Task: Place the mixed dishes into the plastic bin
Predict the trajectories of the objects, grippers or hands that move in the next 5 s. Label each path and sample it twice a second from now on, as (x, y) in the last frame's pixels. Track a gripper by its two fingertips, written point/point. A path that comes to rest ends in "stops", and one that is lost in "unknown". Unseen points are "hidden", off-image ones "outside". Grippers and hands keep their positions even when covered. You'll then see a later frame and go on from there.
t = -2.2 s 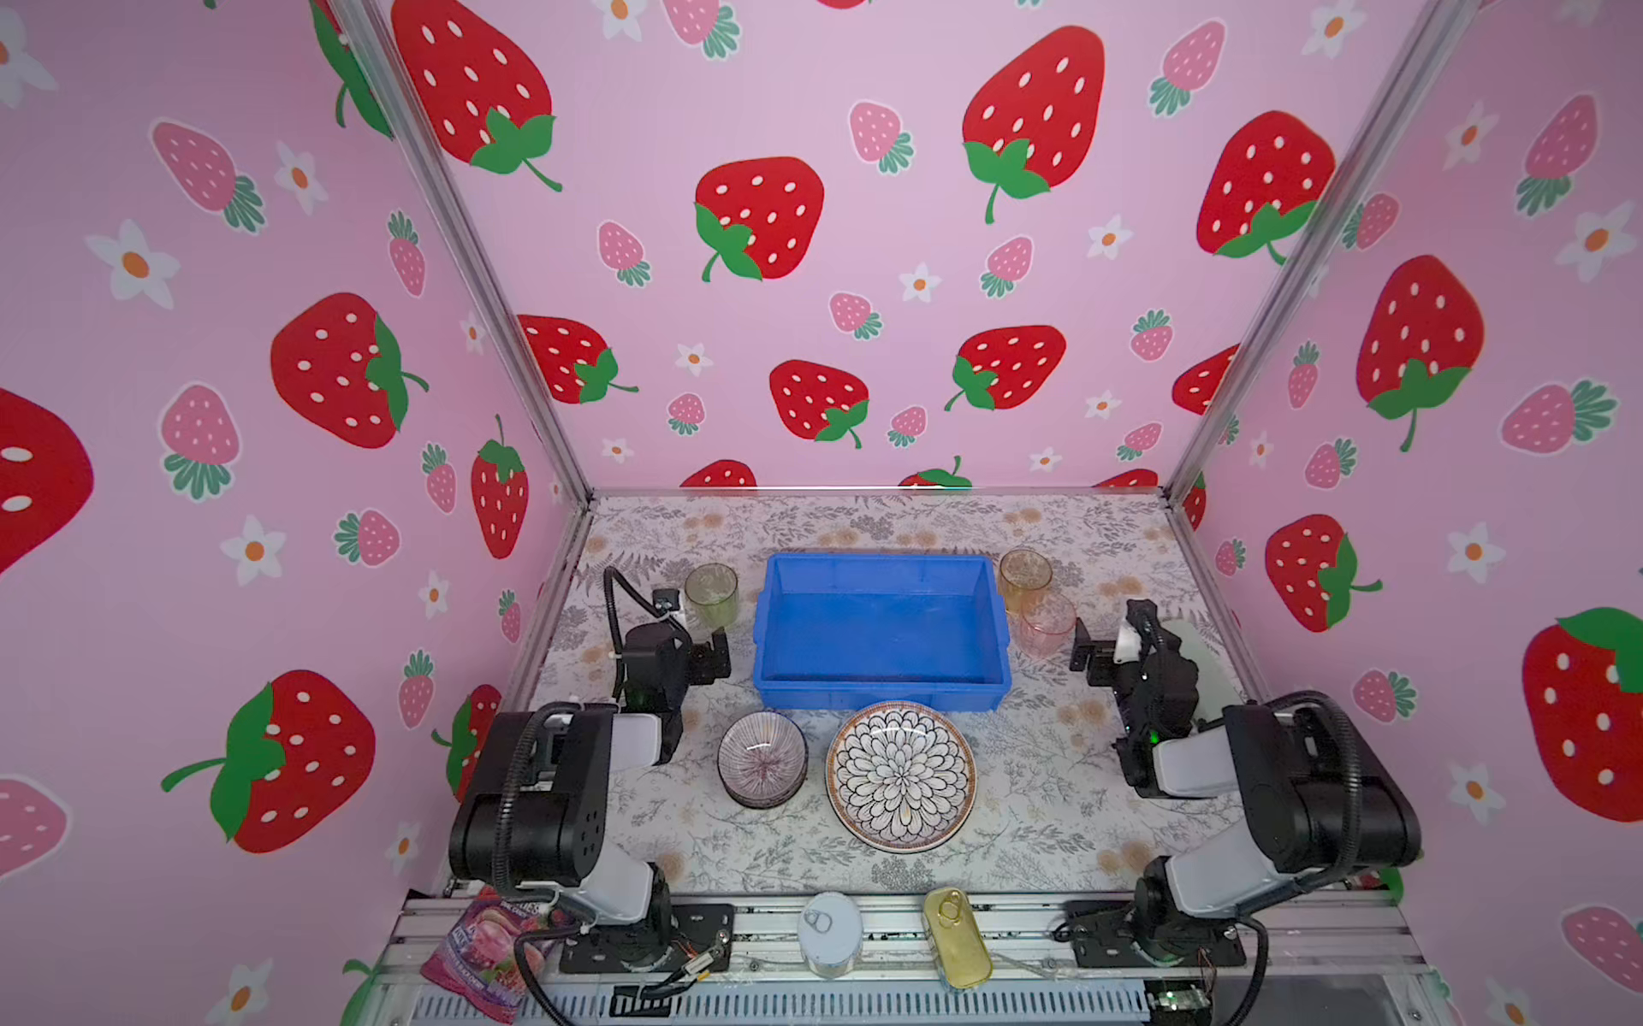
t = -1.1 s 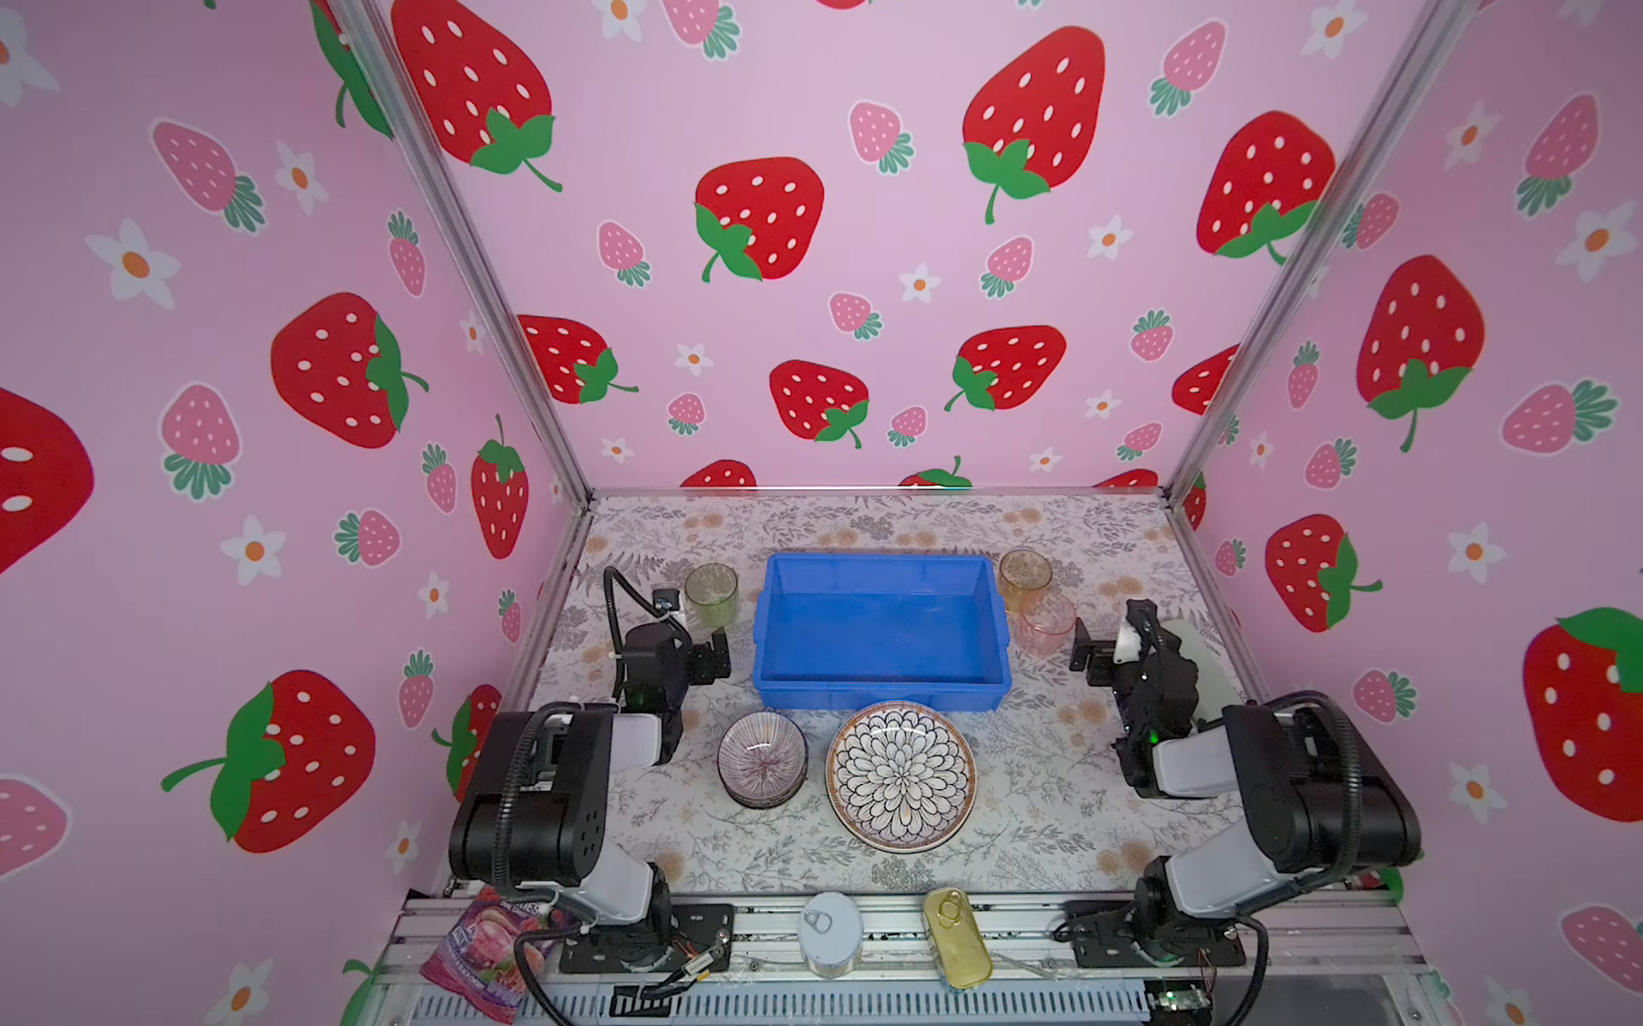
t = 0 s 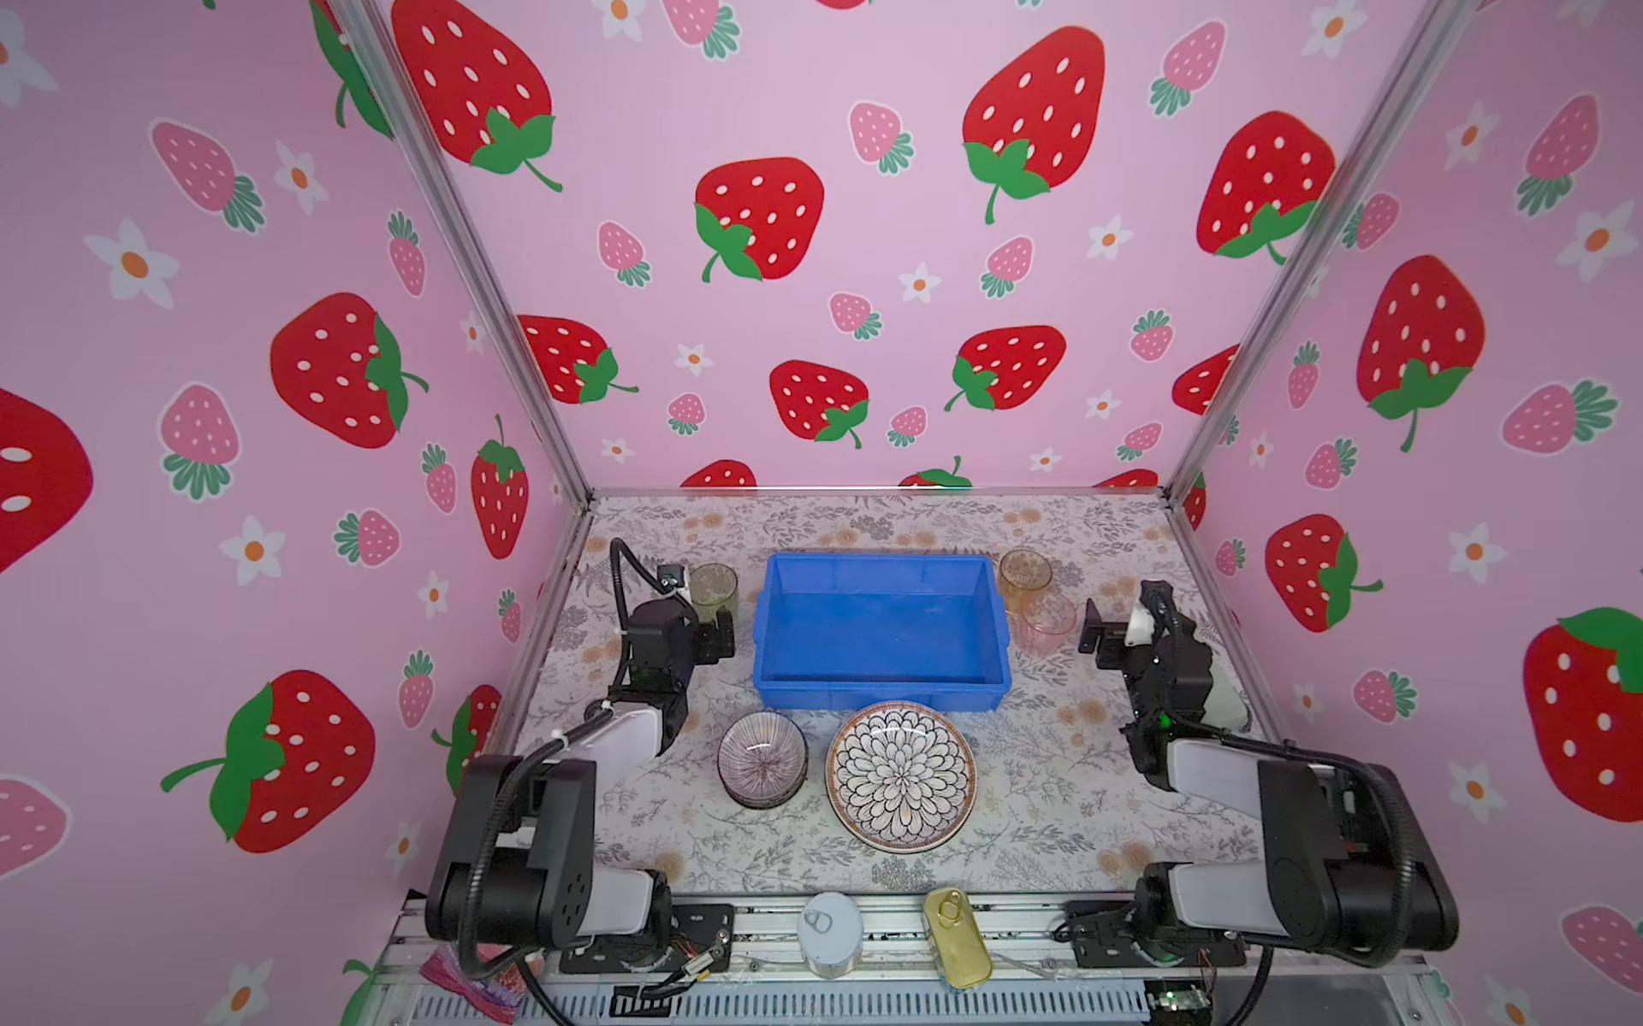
robot's left gripper: (661, 612)/(722, 610) (623, 622)/(690, 598) (614, 642)/(683, 615) (614, 647)/(684, 619) (614, 644)/(686, 618) (635, 691)/(704, 661) (680, 761)/(736, 734) (706, 772)/(751, 753) stops
robot's right gripper: (1092, 599)/(1156, 603) (1102, 560)/(1168, 564) (1080, 583)/(1140, 587) (1094, 593)/(1154, 604) (1072, 608)/(1129, 614) (1000, 604)/(1056, 598) (966, 623)/(1017, 612) (957, 629)/(1004, 617) (955, 629)/(1000, 616) (956, 643)/(1000, 634) (951, 697)/(992, 689)

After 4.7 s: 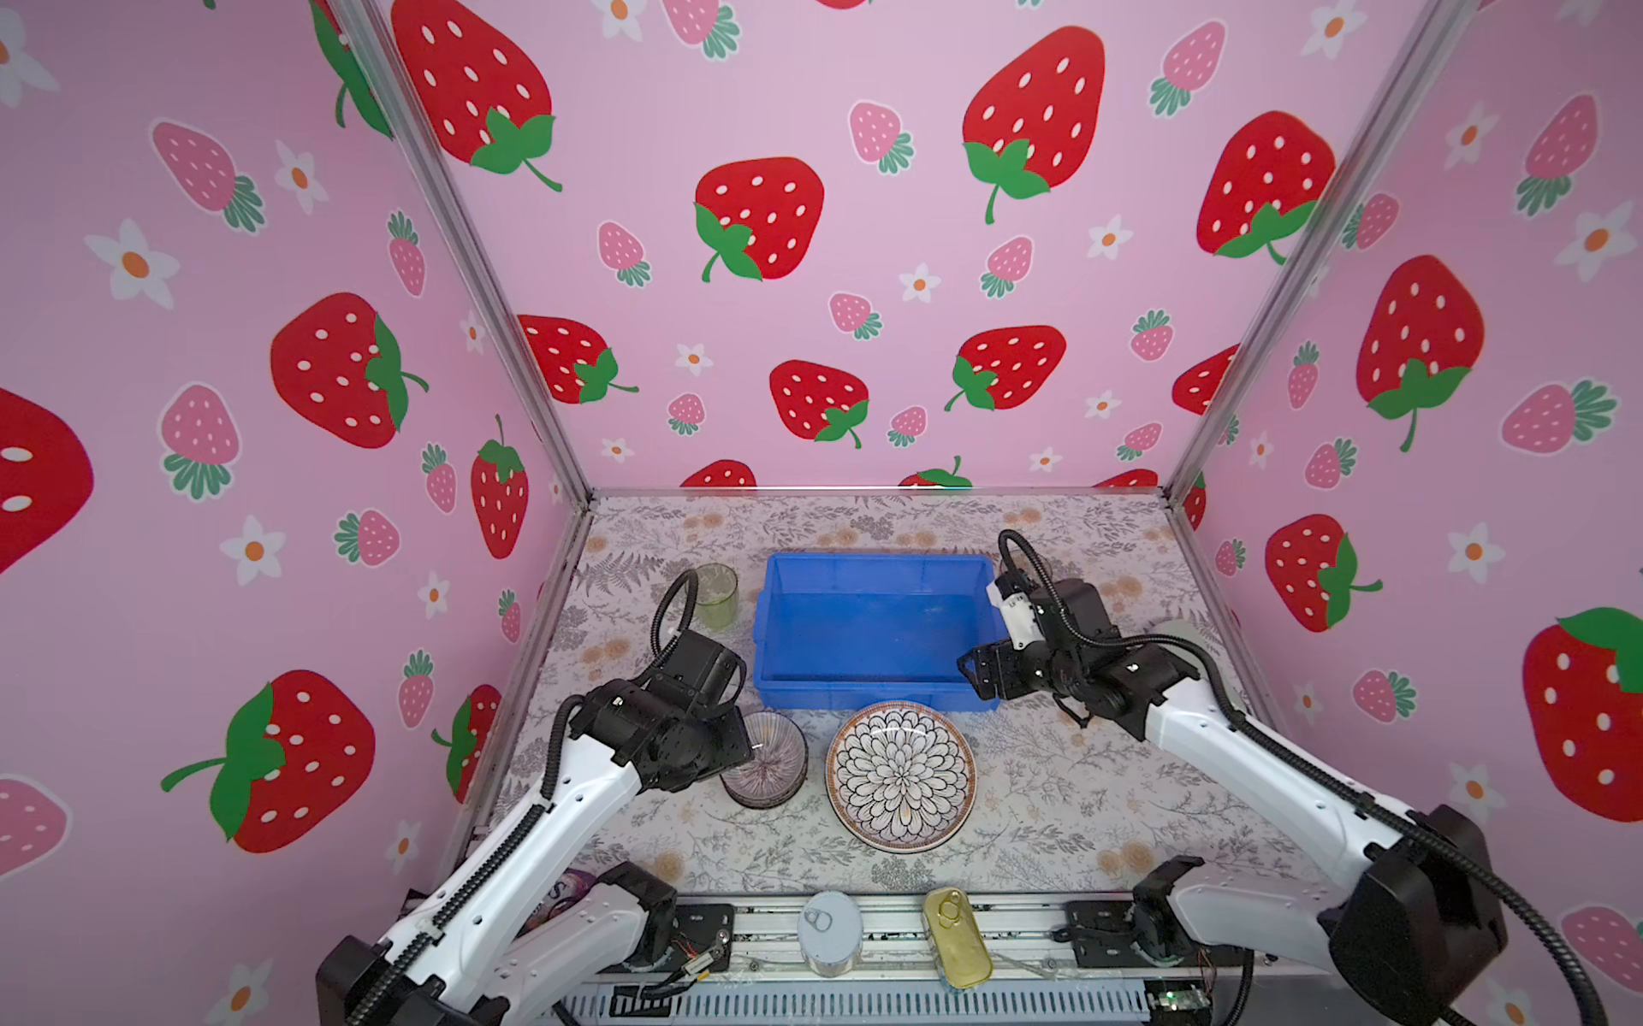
purple striped bowl: (763, 757) (763, 757) (763, 757) (763, 757) (763, 757) (763, 757) (765, 754) (766, 752) (769, 744) (776, 734) (790, 717)
robot's left gripper: (704, 764)/(746, 747) (707, 772)/(746, 756) (719, 773)/(748, 761) (720, 773)/(744, 763) (719, 771)/(738, 764) (719, 772)/(733, 767) (724, 767)/(729, 765) (725, 764)/(729, 763) (730, 757)/(734, 756) (732, 755)/(736, 754) (750, 732)/(754, 730)
robot's right gripper: (955, 660)/(998, 651) (949, 714)/(988, 707) (943, 709)/(981, 703) (943, 708)/(980, 703) (941, 704)/(978, 698) (939, 704)/(976, 697) (939, 701)/(975, 695) (938, 696)/(973, 690) (927, 688)/(961, 681) (883, 683)/(917, 669) (853, 683)/(888, 664)

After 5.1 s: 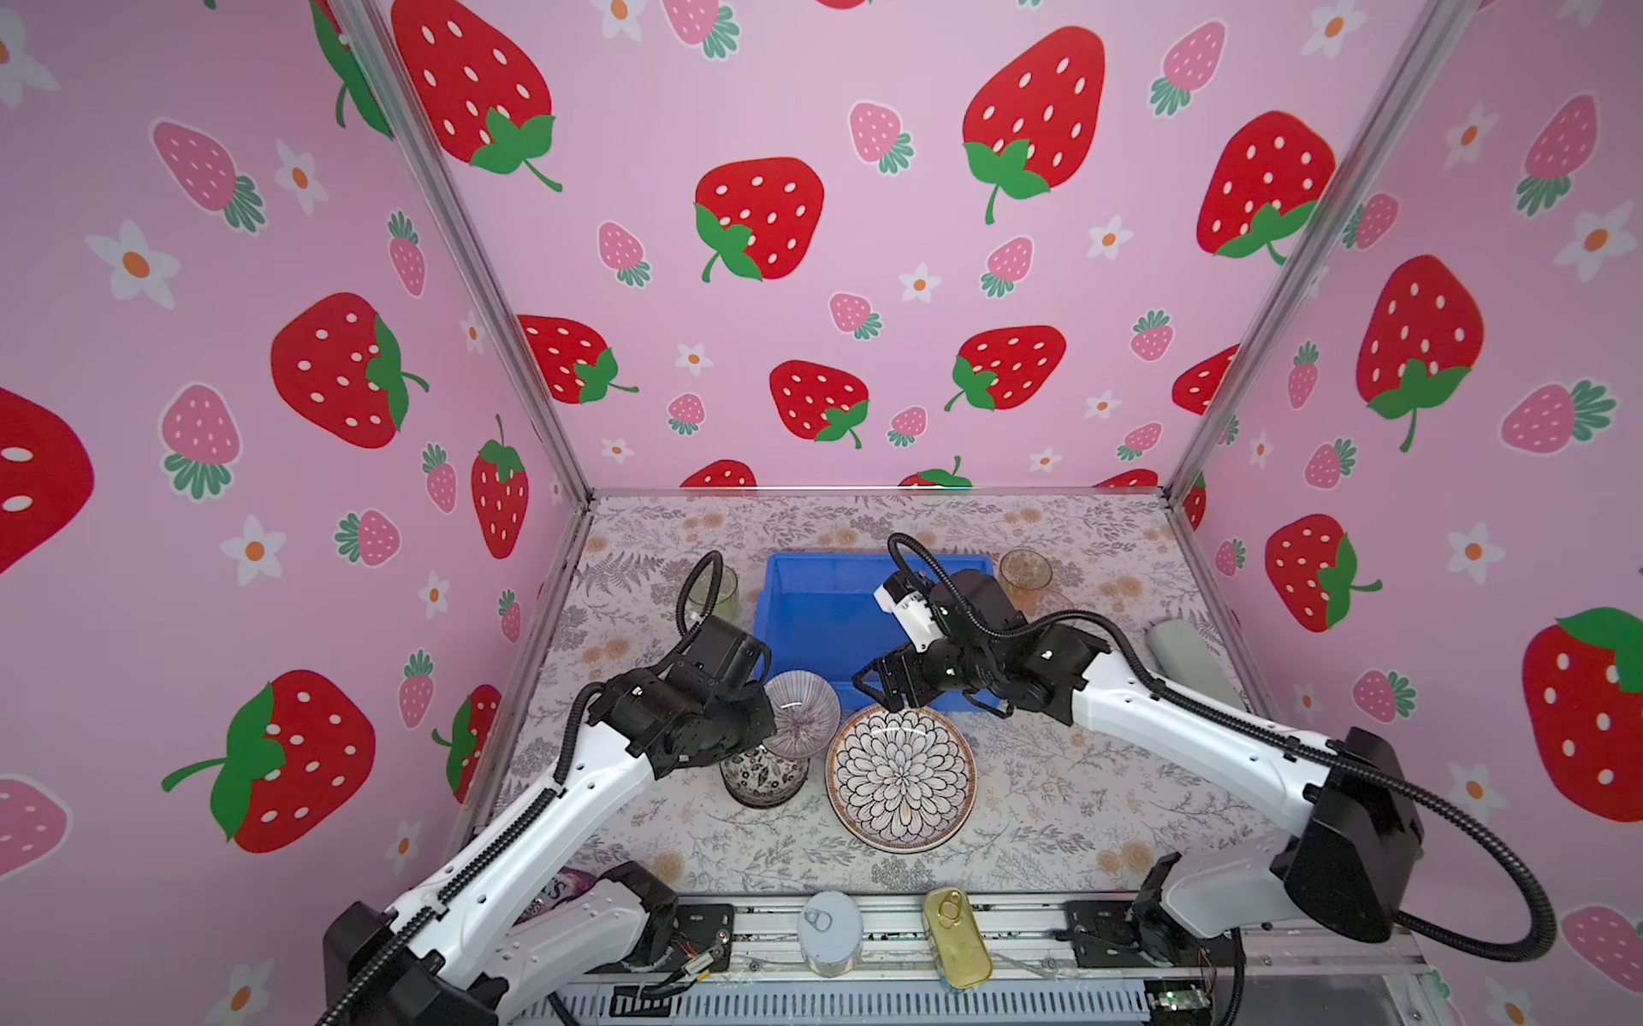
purple striped bowl: (793, 713) (839, 675) (852, 669) (857, 667) (864, 662) (890, 653) (922, 629) (938, 633) (935, 634) (919, 616) (877, 607)
robot's left gripper: (756, 727)/(760, 726) (806, 683)/(810, 682) (815, 677)/(818, 676) (818, 673)/(822, 672) (826, 671)/(830, 670) (810, 671)/(853, 661) (775, 663)/(835, 646) (746, 672)/(806, 651) (741, 681)/(799, 659) (740, 685)/(798, 663) (716, 685)/(777, 656)
robot's right gripper: (851, 681)/(887, 662) (853, 660)/(892, 644) (868, 659)/(902, 648) (879, 654)/(895, 648) (888, 648)/(891, 647) (913, 641)/(916, 640) (949, 618)/(952, 618) (960, 616)/(963, 616) (959, 622)/(962, 622) (942, 606)/(945, 606) (889, 603)/(891, 603)

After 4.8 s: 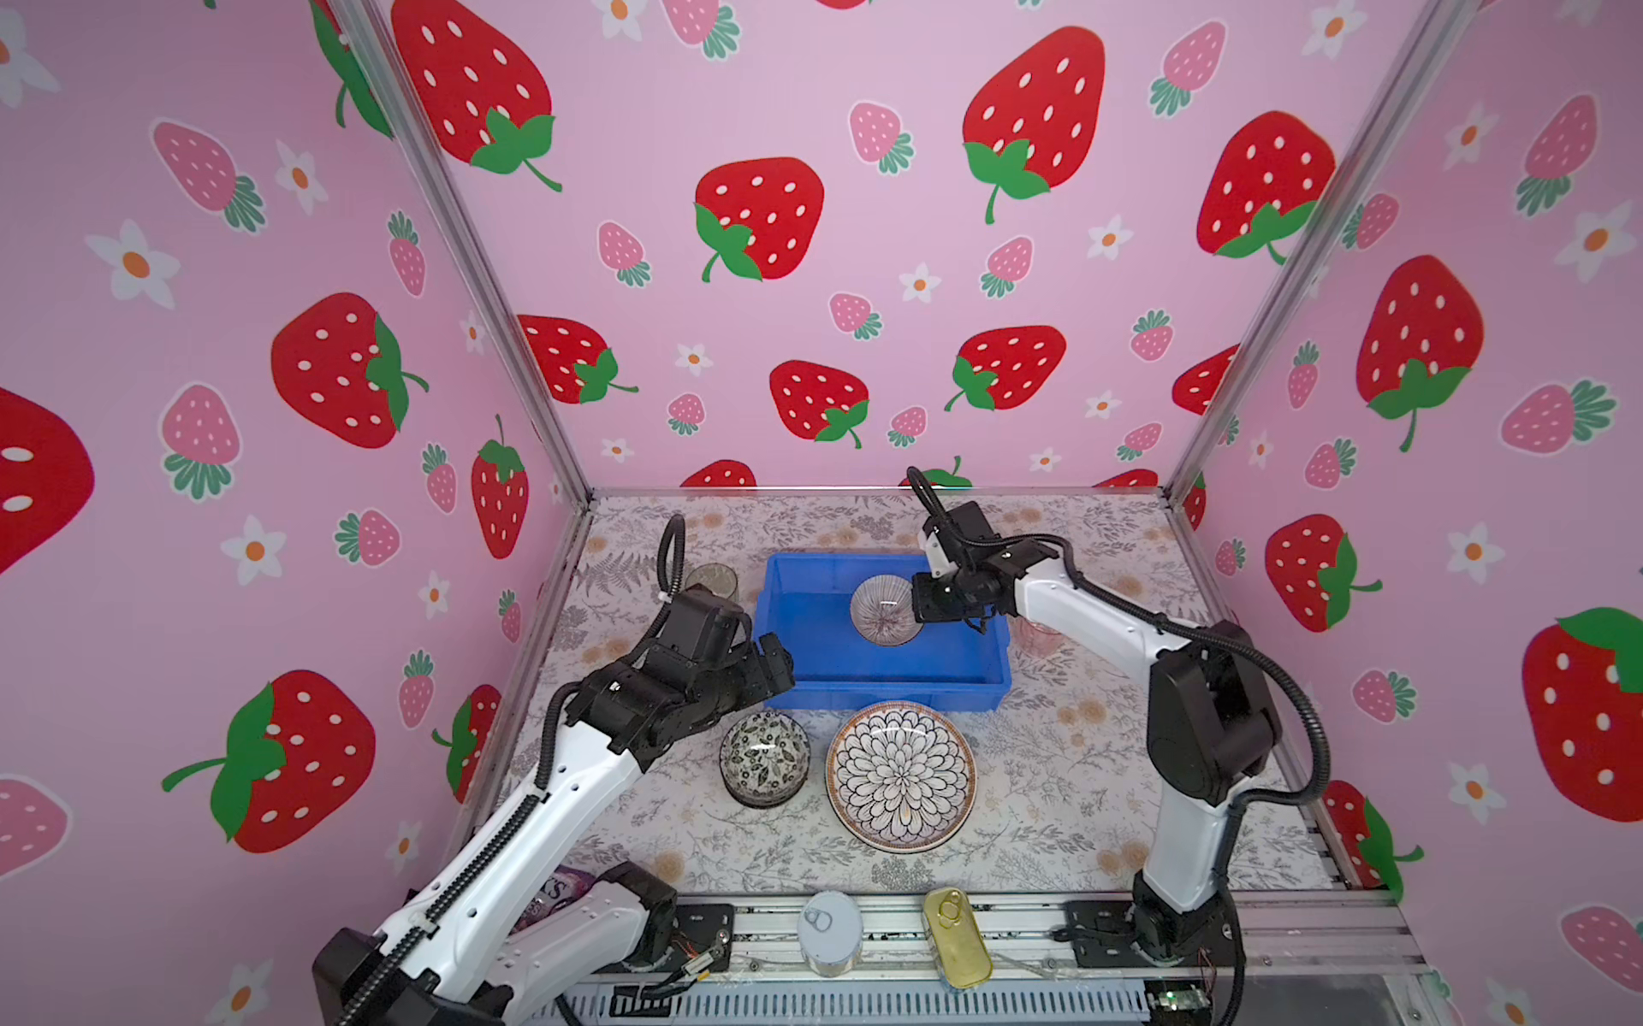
purple striped bowl: (888, 610) (859, 601) (831, 593) (822, 594) (816, 598) stops
robot's left gripper: (729, 686)/(790, 660) (704, 692)/(764, 660) (700, 695)/(757, 662) (697, 699)/(755, 666) (700, 706)/(756, 673) (702, 708)/(759, 675) (702, 708)/(759, 674) (700, 710)/(757, 675) (696, 731)/(750, 700) (717, 759)/(766, 737) (713, 772)/(763, 752)
robot's right gripper: (910, 603)/(913, 603) (870, 598)/(872, 598) (853, 591)/(855, 592) (840, 593)/(843, 594) (839, 599)/(841, 600) (836, 597)/(838, 598) (829, 592)/(837, 595) (821, 578)/(859, 589) (854, 594)/(903, 594) (886, 654)/(930, 643) (898, 658)/(941, 647)

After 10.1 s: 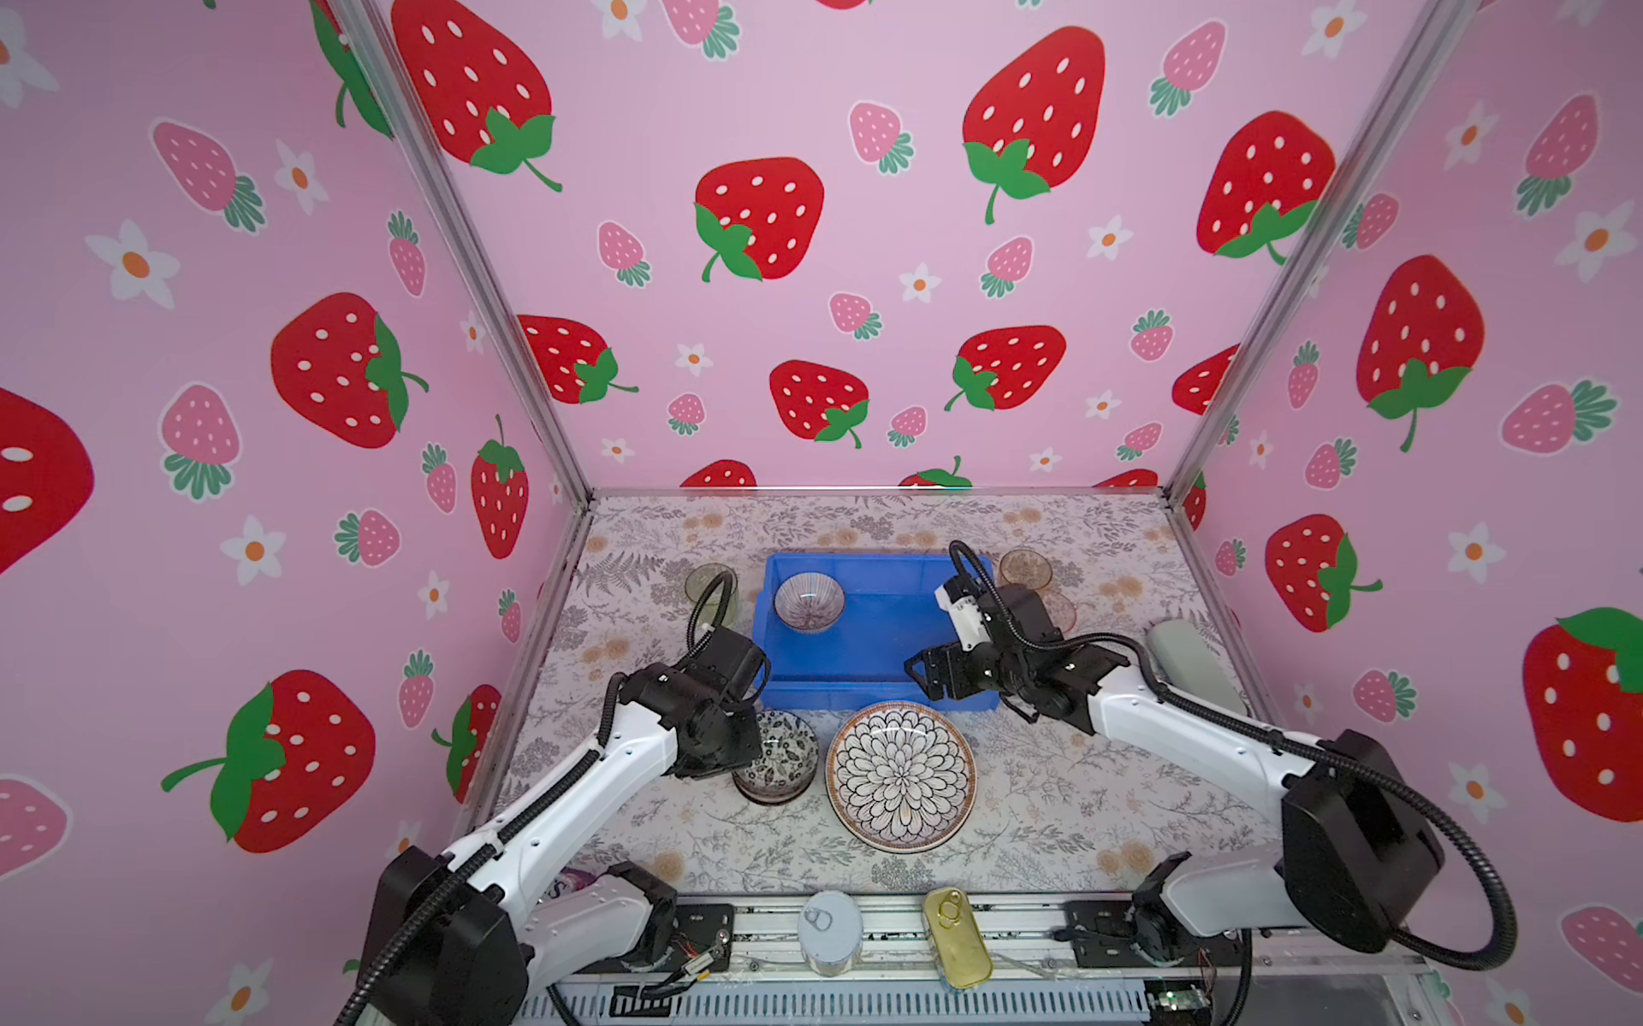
black-and-white floral bowl: (773, 754) (773, 751) (774, 748) (775, 745) (780, 737) (789, 726) (807, 711) (830, 692) (846, 679) (852, 674) (852, 660)
robot's left gripper: (726, 759)/(743, 755) (730, 752)/(741, 750) (731, 755)/(740, 754) (734, 752)/(738, 752) (740, 744)/(744, 743) (750, 739)/(754, 738) (765, 724)/(769, 722) (790, 703)/(794, 702) (804, 688)/(808, 687) (811, 685)/(815, 684) (792, 677)/(834, 665)
robot's right gripper: (904, 662)/(944, 652) (903, 662)/(943, 652) (905, 664)/(946, 655) (907, 663)/(947, 653) (907, 666)/(946, 657) (896, 663)/(930, 652) (860, 668)/(892, 654) (852, 668)/(877, 658) (866, 667)/(878, 663) (874, 661)/(877, 660) (877, 648)/(880, 648)

